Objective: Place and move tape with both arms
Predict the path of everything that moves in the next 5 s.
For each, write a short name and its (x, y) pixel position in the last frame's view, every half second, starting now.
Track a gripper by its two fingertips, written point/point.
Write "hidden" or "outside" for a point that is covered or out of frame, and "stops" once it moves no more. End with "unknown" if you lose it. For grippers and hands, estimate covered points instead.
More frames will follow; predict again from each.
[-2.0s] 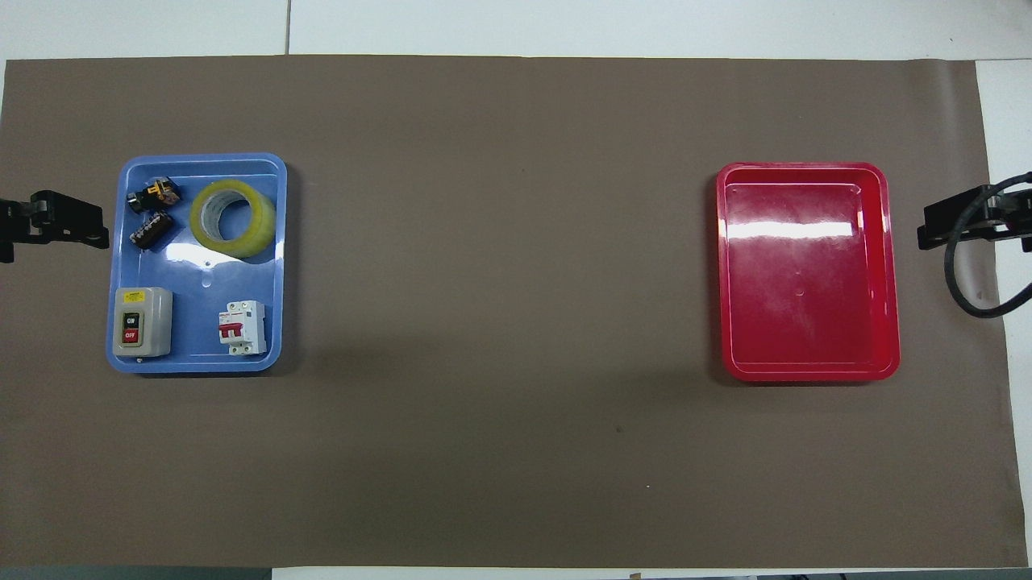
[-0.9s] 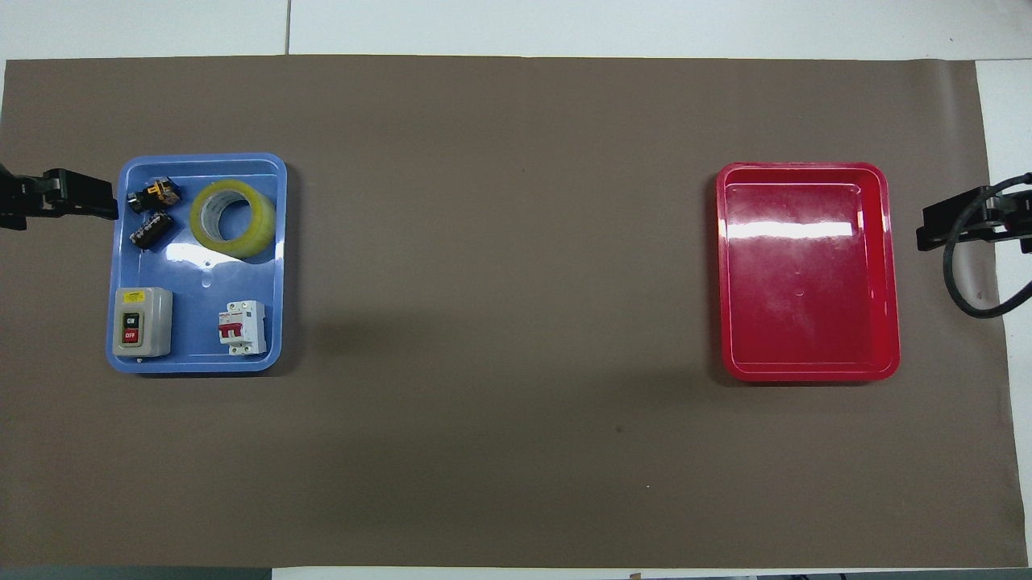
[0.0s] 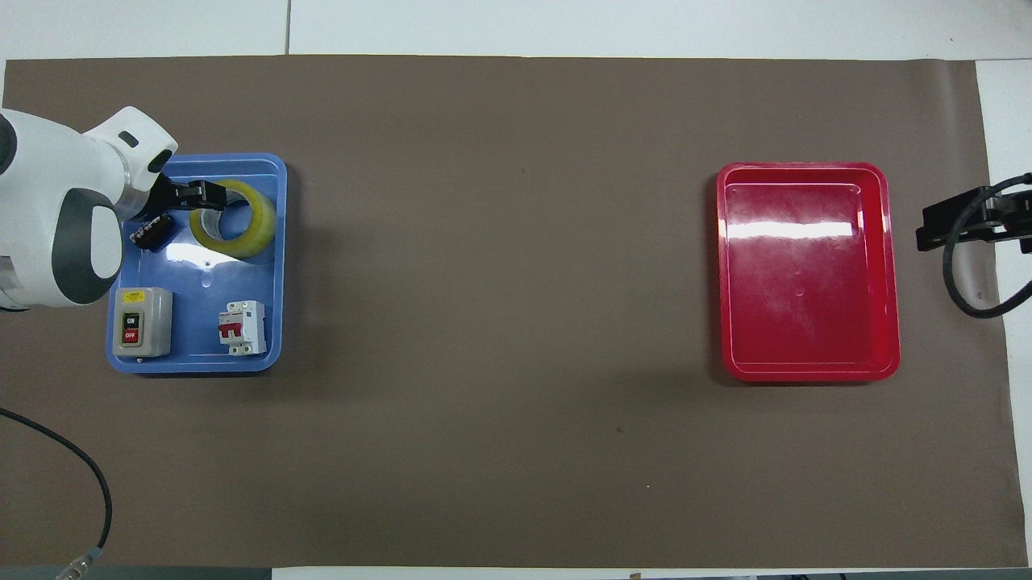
yellow tape roll: (232, 219) (232, 219) (235, 214) (291, 222) (437, 267) (512, 288) (524, 290) stops
robot's left gripper: (215, 201)/(157, 206) (213, 216)/(191, 218) (195, 213)/(182, 215) (275, 213)/(261, 215) (437, 268)/(424, 270) (494, 290)/(482, 292) (495, 256)/(450, 266) (377, 194)/(314, 209) (210, 188)/(137, 199) (121, 205)/(37, 215) (118, 271)/(33, 279)
robot's right gripper: (1024, 241)/(926, 239) (1024, 241)/(926, 239) (1023, 241)/(926, 239) (1023, 241)/(926, 240) (1023, 242)/(926, 240) (1023, 242)/(926, 240) (1023, 242)/(926, 240) (1023, 242)/(925, 240) (902, 240)/(816, 249) (686, 268)/(614, 275) (606, 282)/(545, 290)

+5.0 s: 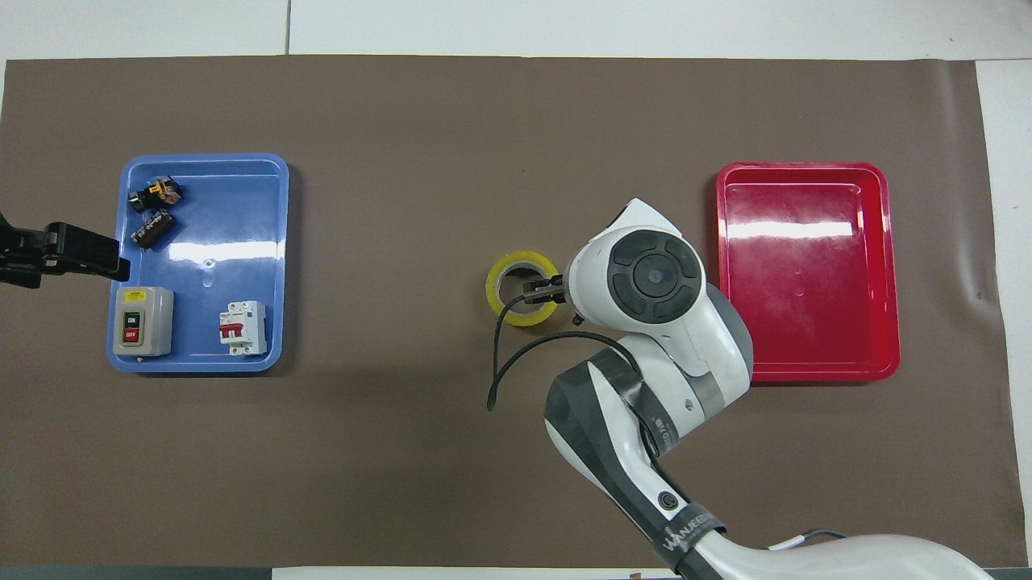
yellow tape roll: (524, 288) (524, 288) (524, 288) (524, 288) (526, 287) (554, 273) (696, 218) (800, 236) (809, 259) (805, 267) (801, 268)
robot's left gripper: (118, 270)/(33, 278) (92, 255)/(3, 261) stops
robot's right gripper: (608, 282)/(546, 290) (577, 290)/(522, 300) (582, 279)/(529, 288) (578, 276)/(535, 283) (566, 280)/(545, 284) (574, 268)/(561, 270) (739, 212)/(723, 213) (840, 229)/(826, 232) (842, 252)/(828, 255) (837, 259)/(824, 261) (832, 259)/(818, 262)

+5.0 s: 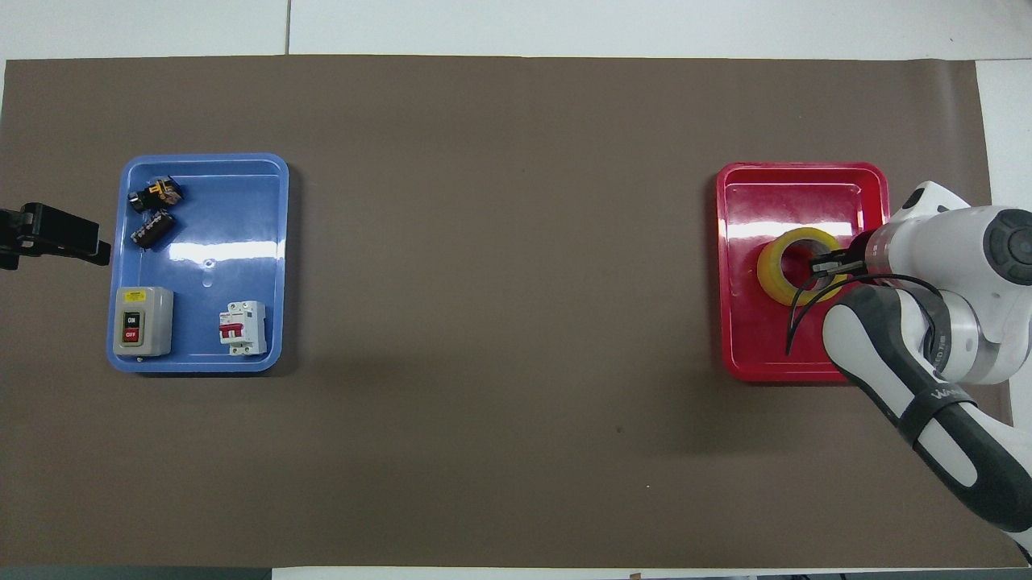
robot's right gripper: (832, 259)/(819, 262) (835, 260)/(812, 264) (889, 223)/(825, 234) (874, 207)/(801, 206) (987, 233)/(895, 227) (1030, 247)/(930, 242) outside/(935, 253) stops

